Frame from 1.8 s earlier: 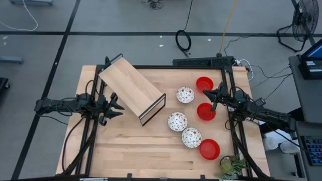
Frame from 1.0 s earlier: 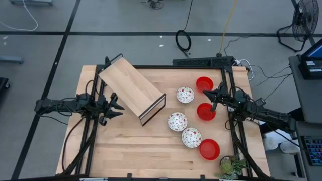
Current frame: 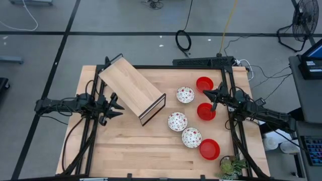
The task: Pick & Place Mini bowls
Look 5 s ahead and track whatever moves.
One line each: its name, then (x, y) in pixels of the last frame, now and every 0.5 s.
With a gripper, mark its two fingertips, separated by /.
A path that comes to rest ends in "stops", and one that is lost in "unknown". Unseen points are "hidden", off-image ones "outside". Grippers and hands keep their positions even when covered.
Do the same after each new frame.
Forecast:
red mini bowl: (205, 84) (205, 84) (205, 84) (205, 84) (205, 84) (205, 84) (205, 84) (205, 84) (203, 82) (200, 75) (193, 78)
robot's right gripper: (202, 93)/(202, 93) (204, 90)/(204, 90) (208, 83)/(208, 83) (200, 75)/(206, 74) (208, 80)/(214, 80) (211, 85)/(216, 85) (209, 85)/(215, 85) (210, 86)/(215, 86) (212, 85)/(212, 85) (209, 79)/(209, 79) (199, 66)/(199, 66)

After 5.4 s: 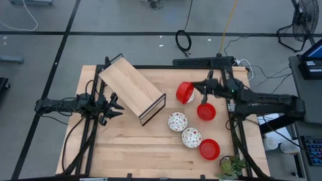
red mini bowl: (185, 93) (188, 97) (185, 99) (189, 88) (189, 77) (187, 69) (185, 69) (173, 64) (132, 44) (121, 60) (117, 67)
robot's left gripper: (125, 109)/(123, 114) (124, 104)/(123, 109) (122, 99)/(121, 104) (126, 86)/(127, 90) (151, 68)/(155, 74) (178, 68)/(183, 77) (175, 64)/(178, 68) (162, 58)/(162, 58) (113, 31)/(113, 31) (114, 56)/(114, 56) (110, 66)/(110, 66)
robot's right gripper: (191, 83)/(191, 83) (195, 87)/(195, 87) (192, 89)/(192, 89) (198, 82)/(198, 82) (203, 69)/(203, 69) (197, 67)/(197, 67) (198, 69)/(198, 69) (193, 72)/(196, 70) (193, 73)/(200, 67) stops

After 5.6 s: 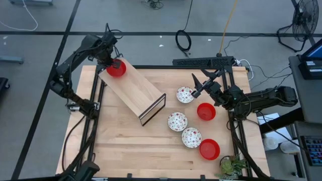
robot's left gripper: (107, 67)/(108, 67) (105, 64)/(110, 66) (119, 56)/(122, 60) (135, 94)/(134, 100) (136, 111)/(134, 117) stops
robot's right gripper: (192, 73)/(199, 68) (192, 73)/(199, 68) (191, 77)/(196, 71) (187, 90)/(191, 84) (211, 106)/(217, 104) (213, 109)/(219, 107) (212, 109)/(218, 108) (213, 113)/(217, 112) (214, 113)/(216, 113) (212, 112)/(214, 112) (212, 111)/(214, 111)

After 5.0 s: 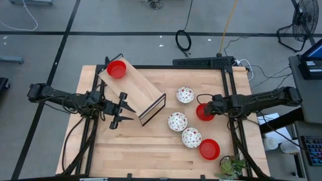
red mini bowl: (205, 112) (202, 111) (198, 109) (185, 102) (176, 92) (170, 82) (166, 75) (156, 68) (139, 59) (127, 55) (115, 51)
robot's left gripper: (136, 113)/(134, 119) (136, 113)/(134, 119) (136, 113)/(134, 119) (137, 113)/(135, 119) (148, 99)/(150, 106) (160, 89)/(163, 95) (155, 75)/(159, 80) (151, 71)/(151, 71) (117, 43)/(117, 44) (97, 33)/(97, 33) (105, 46)/(105, 46)
robot's right gripper: (212, 111)/(214, 111) (213, 110)/(214, 110) (207, 106)/(207, 106) (190, 93)/(190, 93) (188, 83)/(188, 83) (178, 77)/(178, 77) (178, 75)/(178, 75) (171, 81)/(172, 80) (169, 98)/(172, 91) (172, 99)/(175, 92) (173, 99)/(176, 92)

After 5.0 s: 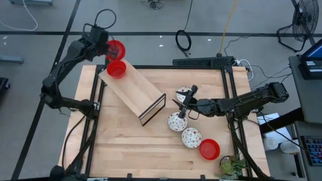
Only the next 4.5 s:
red mini bowl: (115, 51) (116, 59) (115, 65) (115, 67) stops
robot's left gripper: (105, 46)/(105, 46) (106, 61)/(106, 61) (107, 62)/(107, 62) (105, 63)/(106, 64) (103, 61)/(109, 64) (106, 59)/(111, 61) (104, 70)/(104, 70) (104, 66)/(104, 66) (104, 70)/(104, 70) (107, 68)/(107, 68)

